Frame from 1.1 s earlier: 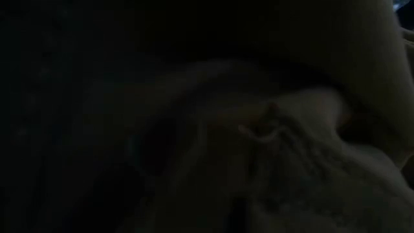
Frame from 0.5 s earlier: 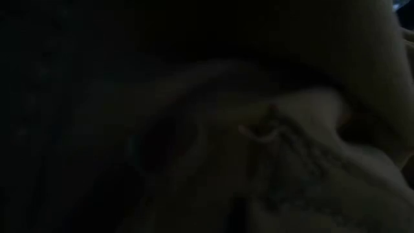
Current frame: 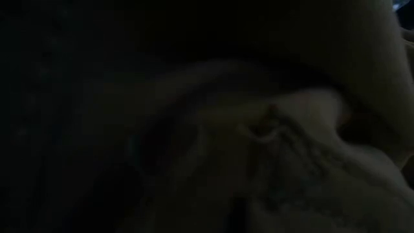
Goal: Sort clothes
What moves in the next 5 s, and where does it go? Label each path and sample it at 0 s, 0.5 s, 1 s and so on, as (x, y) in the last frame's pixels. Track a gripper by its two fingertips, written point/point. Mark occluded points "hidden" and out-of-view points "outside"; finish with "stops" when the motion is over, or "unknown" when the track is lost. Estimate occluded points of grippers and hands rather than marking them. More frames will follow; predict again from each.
khaki cargo shorts: (246, 123) (194, 124) (199, 122) (208, 107) (208, 58) (208, 10) (195, 31) (180, 83) (180, 87) stops
left gripper: outside (137, 27)/(145, 25) (151, 37)/(159, 34) (166, 22)/(172, 20) (161, 18)/(165, 15) (155, 13)/(158, 10) (136, 16)/(138, 6) (129, 26)/(133, 19) (131, 27)/(135, 21) (127, 26)/(131, 20) (110, 20)/(114, 15)
right gripper: outside (260, 137)/(270, 135) (242, 131)/(251, 129) (259, 123)/(268, 120) outside outside (204, 26)/(212, 26) (221, 76)/(230, 76) (193, 65)/(216, 66) (188, 37)/(197, 42) outside

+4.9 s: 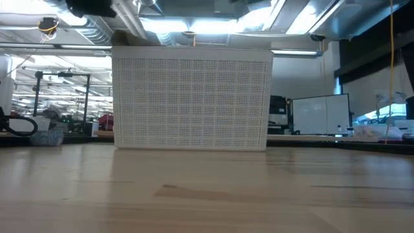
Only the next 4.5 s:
left gripper: (113, 17)/(116, 13) (102, 28)/(107, 24) (98, 55)/(101, 50) (96, 52)/(100, 47) (102, 56)/(104, 52) stops
right gripper: outside (272, 8)/(276, 5) (302, 43)/(305, 39) (317, 50)/(319, 45) (324, 45)/(325, 40) (329, 47)/(330, 42) (333, 49)/(335, 44) (334, 54)/(336, 49) stops

